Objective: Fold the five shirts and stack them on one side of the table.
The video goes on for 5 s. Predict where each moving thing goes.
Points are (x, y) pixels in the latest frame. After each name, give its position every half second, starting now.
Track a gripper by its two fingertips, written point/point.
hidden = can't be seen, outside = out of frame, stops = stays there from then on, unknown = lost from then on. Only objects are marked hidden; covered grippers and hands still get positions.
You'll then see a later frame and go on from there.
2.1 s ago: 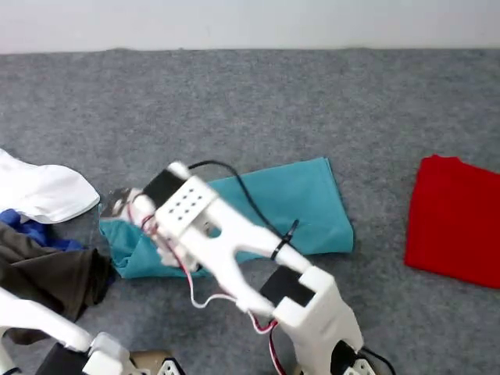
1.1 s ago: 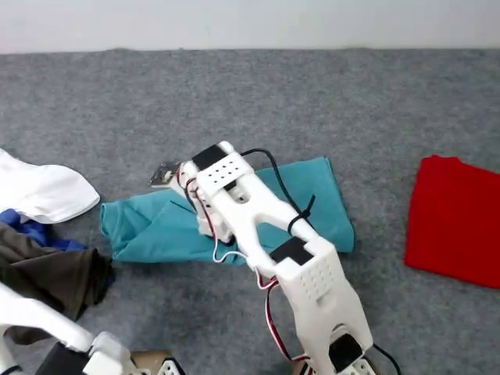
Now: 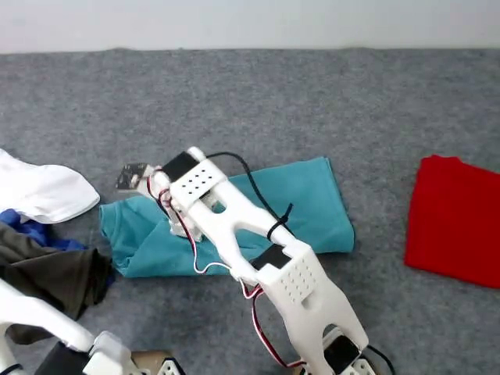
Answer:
teal shirt: (230, 219) (230, 219) (230, 219) (230, 219) (237, 217) (274, 208) (294, 203) (255, 214) (240, 217) stops
right gripper: (200, 234)/(204, 229) (265, 183)/(272, 178) (303, 180)/(327, 175) (310, 192)/(333, 189) (323, 198)/(343, 195) (357, 174)/(370, 171) (363, 163)/(370, 160) (267, 198)/(272, 193) (218, 211)/(222, 206) (206, 202)/(211, 197) (197, 203)/(205, 196)

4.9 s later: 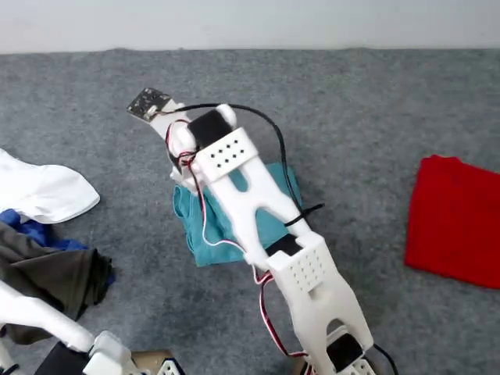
right gripper: (197, 197)/(205, 190) (197, 227)/(204, 220) (198, 257)/(204, 251) (219, 218)/(225, 213) (197, 266)/(203, 261) (200, 237)/(206, 232) (199, 214)/(204, 209) (216, 204)/(221, 199) (259, 218)/(266, 214) (287, 245)/(295, 242) (264, 230)/(272, 225)

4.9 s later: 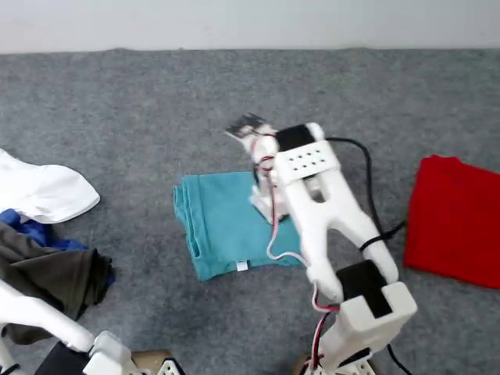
teal shirt: (240, 221) (240, 221) (239, 222) (239, 222) (239, 222) (240, 223) (265, 230) (266, 219) (265, 214) stops
right gripper: (277, 222)/(286, 218) (212, 262)/(218, 255) (216, 254)/(222, 248) (249, 246)/(260, 239) (276, 242)/(295, 233) (274, 251)/(295, 241) (312, 251)/(319, 239) (314, 216)/(322, 197) (307, 194)/(321, 182) (299, 175)/(320, 171) (289, 181)/(311, 184)

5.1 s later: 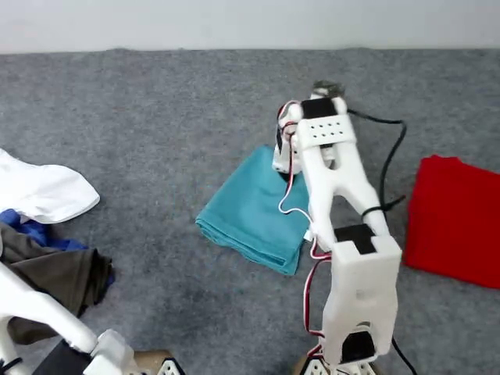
teal shirt: (264, 210) (264, 210) (264, 210) (264, 210) (264, 210) (296, 208) (350, 206) (403, 203) (445, 200) (457, 209) (459, 215)
right gripper: (287, 183)/(309, 187) (270, 197)/(295, 198) (266, 206)/(291, 209) (262, 209)/(305, 219) (264, 210)/(291, 217) (297, 206)/(316, 210) (352, 198)/(366, 200) (407, 189)/(417, 190) (452, 187)/(461, 188) (476, 197)/(490, 198) (482, 195)/(498, 197)

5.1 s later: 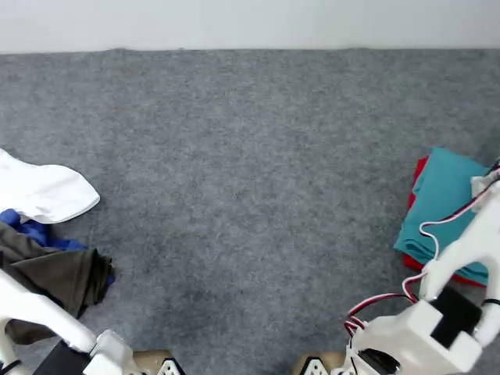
dark olive shirt: (43, 281) (43, 281) (43, 281) (43, 281) (44, 280) (60, 260) (98, 210) (137, 160) (248, 209) (254, 213) (254, 213)
left gripper: outside outside outside outside outside (70, 242)/(99, 244) (105, 184)/(124, 188) (141, 127)/(148, 131) (262, 168)/(269, 173) (219, 187)/(244, 206) (179, 241)/(203, 258)
right gripper: (482, 194)/(498, 196) (474, 198)/(495, 201) (472, 196)/(492, 199) (464, 207)/(484, 209) (452, 233)/(472, 235) (443, 251)/(462, 253) (438, 258)/(457, 260) (432, 266)/(452, 268) (432, 266)/(452, 268) (432, 266)/(452, 268) (426, 273)/(445, 276)

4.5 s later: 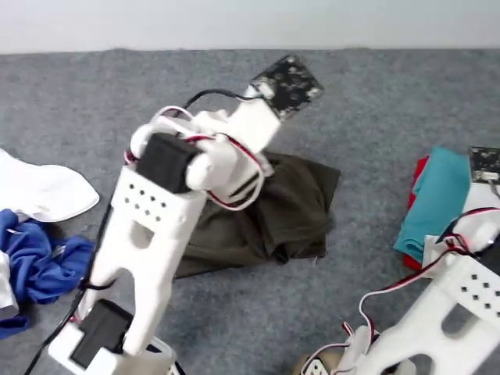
dark olive shirt: (254, 213) (254, 213) (254, 213) (253, 212) (246, 208) (220, 207) (199, 219) (200, 220) (198, 220) stops
left gripper: (219, 187)/(244, 206) (179, 241)/(203, 258) (151, 271)/(173, 287) (157, 265)/(173, 277) (147, 234)/(153, 238) (93, 176)/(99, 179) (55, 199)/(61, 201) (55, 209)/(62, 211) (51, 216)/(58, 217) stops
right gripper: (432, 266)/(452, 268) (426, 273)/(445, 276) (422, 277)/(441, 280) (422, 277)/(441, 280) (417, 276)/(437, 278) (382, 271)/(402, 269) (305, 278)/(323, 266) (265, 285)/(279, 267) (244, 294)/(258, 273) (242, 286)/(251, 270) (234, 269)/(238, 263)

